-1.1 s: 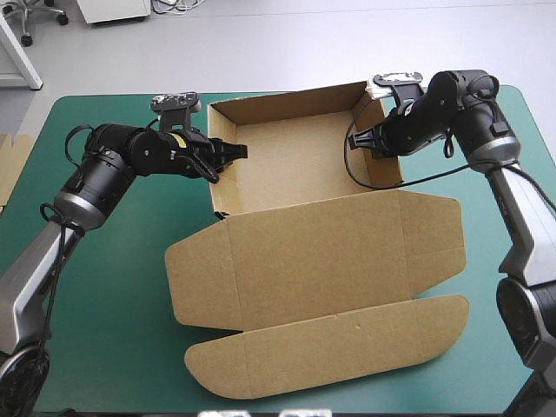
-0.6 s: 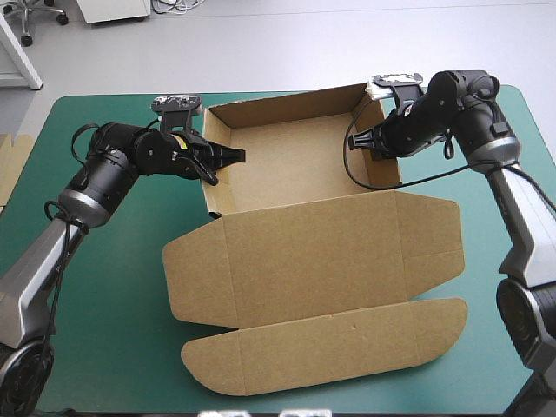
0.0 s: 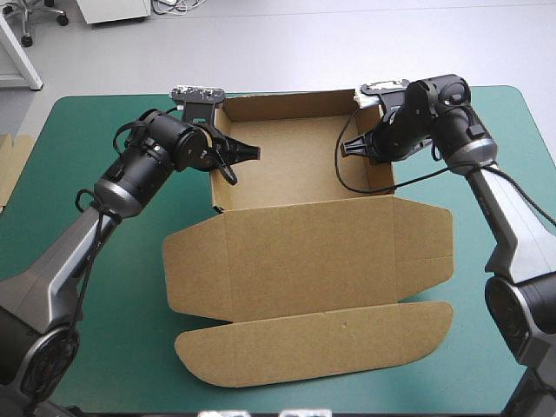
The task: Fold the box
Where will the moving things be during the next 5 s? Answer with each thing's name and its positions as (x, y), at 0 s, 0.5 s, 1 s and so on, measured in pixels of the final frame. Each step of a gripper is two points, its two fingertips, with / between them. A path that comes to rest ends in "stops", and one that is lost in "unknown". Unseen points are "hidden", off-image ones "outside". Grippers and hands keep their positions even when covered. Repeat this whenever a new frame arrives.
brown cardboard box: (306, 245) (300, 249) (294, 252) (290, 259) (286, 266) stops
left gripper: (216, 169)/(222, 168) (214, 170)/(220, 169) (211, 172)/(217, 171) (211, 178)/(216, 177) (211, 186)/(216, 185) (212, 189)/(217, 188) (212, 189)/(217, 188) (208, 187)/(221, 186) (203, 183)/(225, 183) (200, 170)/(229, 171) (194, 154)/(223, 156)
right gripper: (370, 162)/(377, 162) (364, 168)/(371, 167) (357, 174)/(364, 173) (352, 180)/(359, 180) (347, 188)/(353, 187) (346, 189)/(352, 188) (346, 189)/(352, 188) (342, 188)/(356, 186) (336, 187)/(362, 183) (332, 175)/(363, 170) (331, 162)/(361, 155)

